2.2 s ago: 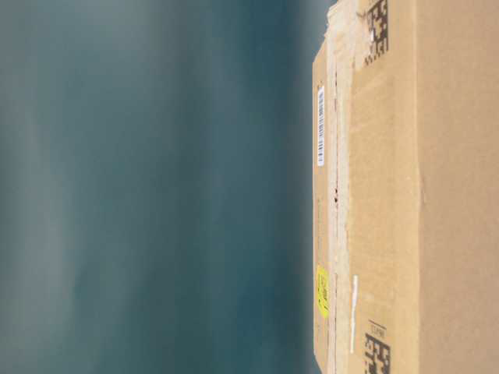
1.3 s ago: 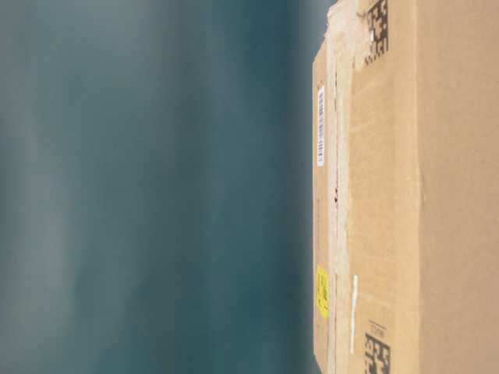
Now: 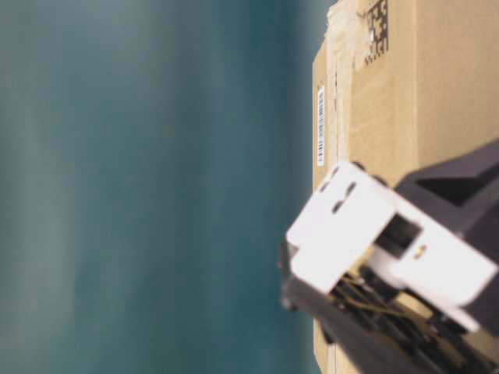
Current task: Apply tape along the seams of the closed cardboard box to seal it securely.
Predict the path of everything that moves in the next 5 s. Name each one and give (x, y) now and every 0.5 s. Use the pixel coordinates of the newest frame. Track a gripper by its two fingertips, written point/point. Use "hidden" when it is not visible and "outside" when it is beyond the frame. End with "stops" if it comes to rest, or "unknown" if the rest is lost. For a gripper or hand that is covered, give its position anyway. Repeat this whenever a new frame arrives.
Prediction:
strip of brown packing tape: hidden hidden (433, 119) (225, 140) (294, 164) (332, 187) (331, 194) (331, 199) (333, 205) stops
left gripper: (497, 129)/(497, 136) (406, 134)/(415, 141) (314, 140)/(332, 146) (154, 168)/(167, 172) (231, 172)/(242, 178) (284, 204)/(292, 208) (281, 221)/(289, 226) (290, 226)/(297, 231) (306, 228)/(312, 233) (309, 230)/(315, 235) (311, 232)/(317, 237)
right gripper: outside outside outside outside outside outside outside outside (229, 127)/(216, 129) (274, 160)/(260, 161) (321, 194)/(305, 194)

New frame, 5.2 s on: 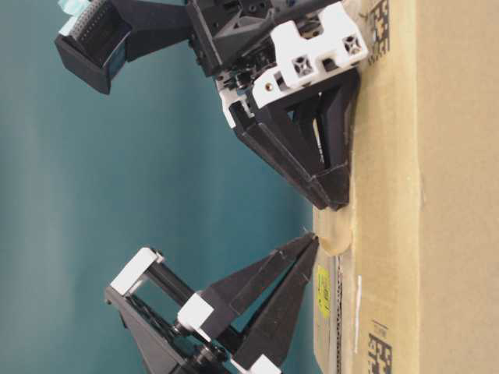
strip of brown packing tape: (337, 206) (340, 212) (341, 212) (340, 212) (340, 212) (340, 212) (342, 212) (342, 212) (340, 212) (344, 212) (349, 212)
left gripper: (312, 233)/(318, 238) (327, 246)/(332, 253) (323, 244)/(336, 260) (315, 238)/(336, 266) (307, 231)/(337, 272) (307, 234)/(338, 276) (298, 254)/(325, 297) (208, 220)/(242, 240) (276, 212)/(293, 223) (325, 204)/(333, 210) (338, 213)/(346, 218)
right gripper: (339, 208)/(323, 207) (341, 209)/(324, 208) (342, 209)/(324, 208) (342, 209)/(324, 208) (342, 209)/(324, 208) (342, 209)/(325, 208) (343, 208)/(326, 207) (342, 209)/(326, 208) (327, 215)/(314, 213) (323, 217)/(311, 215) (331, 208)/(320, 206)

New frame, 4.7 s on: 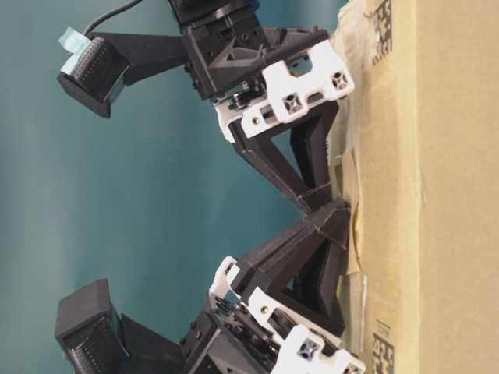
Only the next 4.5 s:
left gripper: (338, 199)/(346, 205) (338, 223)/(346, 228) (337, 235)/(344, 240) (338, 205)/(344, 209) (349, 200)/(358, 205) (356, 228)/(365, 233) (339, 257)/(349, 262) (267, 284)/(278, 291) outside outside
right gripper: (326, 217)/(313, 216) (335, 200)/(325, 199) (341, 190)/(334, 188) (338, 206)/(330, 202) (346, 218)/(333, 215) (357, 197)/(348, 197) (326, 143)/(318, 143) (210, 93)/(200, 94) outside outside

